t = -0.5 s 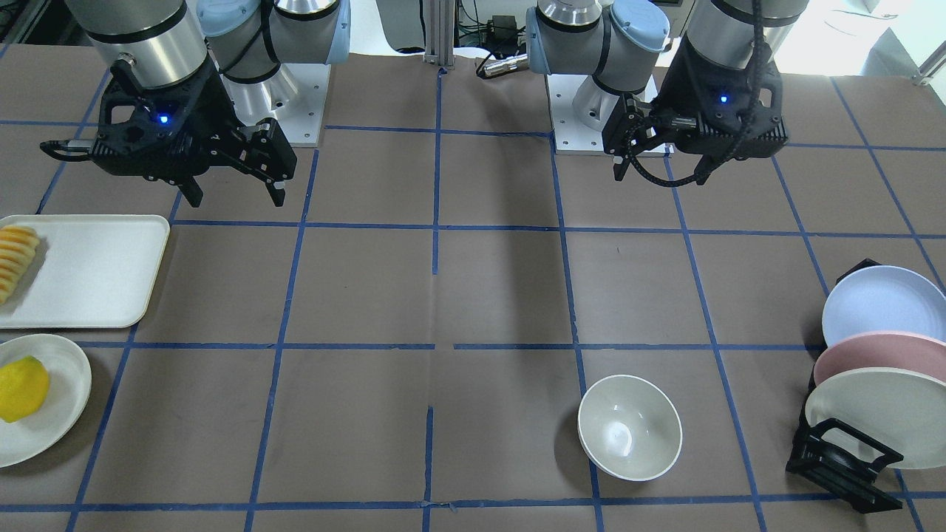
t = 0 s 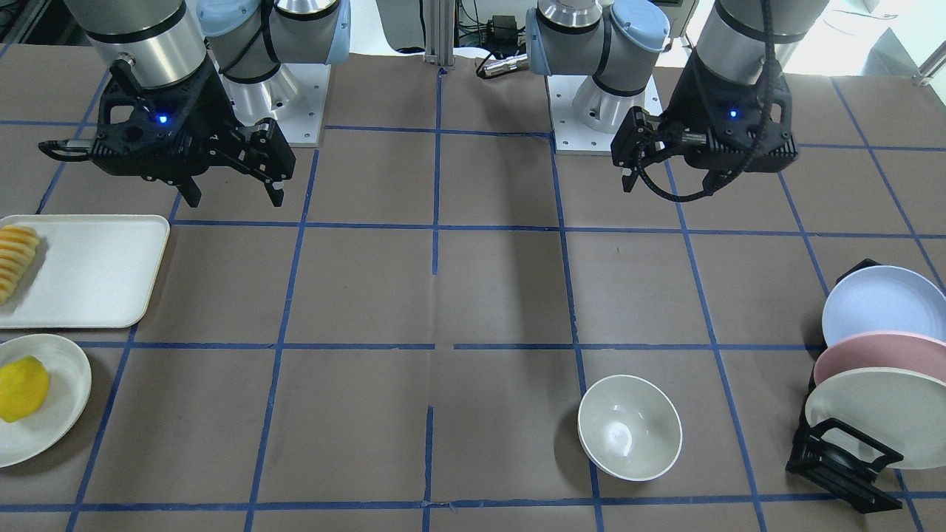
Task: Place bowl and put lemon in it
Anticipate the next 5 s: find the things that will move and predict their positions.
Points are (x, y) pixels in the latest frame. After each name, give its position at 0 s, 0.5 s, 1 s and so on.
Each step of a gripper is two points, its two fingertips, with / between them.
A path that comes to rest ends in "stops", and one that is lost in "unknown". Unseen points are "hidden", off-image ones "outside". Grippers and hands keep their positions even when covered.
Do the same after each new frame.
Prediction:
white bowl: (630, 427) (630, 427) (630, 427) (625, 424) (617, 418) (582, 402) (504, 372) (427, 341) stops
yellow lemon: (21, 389) (21, 389) (21, 389) (21, 389) (21, 389) (18, 387) (12, 383) (6, 379) (37, 306) (167, 288) (312, 279)
robot's left gripper: (704, 200)/(631, 197) (738, 355)/(673, 351) (702, 425)/(648, 422) (672, 436)/(656, 435) (665, 432)/(665, 432) (613, 401)/(613, 401) (497, 354)/(497, 354) (467, 342)/(467, 342) (484, 345)/(471, 345) (569, 312)/(513, 309) (668, 221)/(597, 215)
robot's right gripper: (278, 200)/(204, 201) (242, 209)/(165, 211) (56, 230)/outside outside (15, 334)/outside (44, 378)/outside (54, 386)/(7, 390) (39, 372)/outside (70, 302)/(27, 302) (184, 255)/(139, 252) (340, 262)/(298, 259)

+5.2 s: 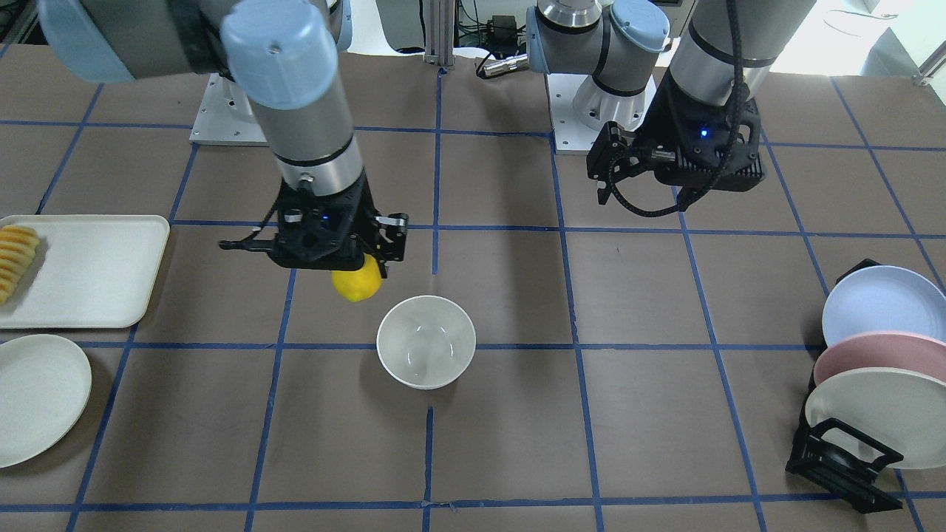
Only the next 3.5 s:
yellow lemon: (356, 276) (391, 314) (423, 348) stops
robot's right gripper: (381, 269)/(339, 267) (434, 304)/(397, 304) (440, 336)/(406, 336) (443, 336)/(405, 336) (450, 310)/(393, 312) (430, 224)/(363, 226) (375, 172)/(302, 173) (279, 167)/(202, 167)

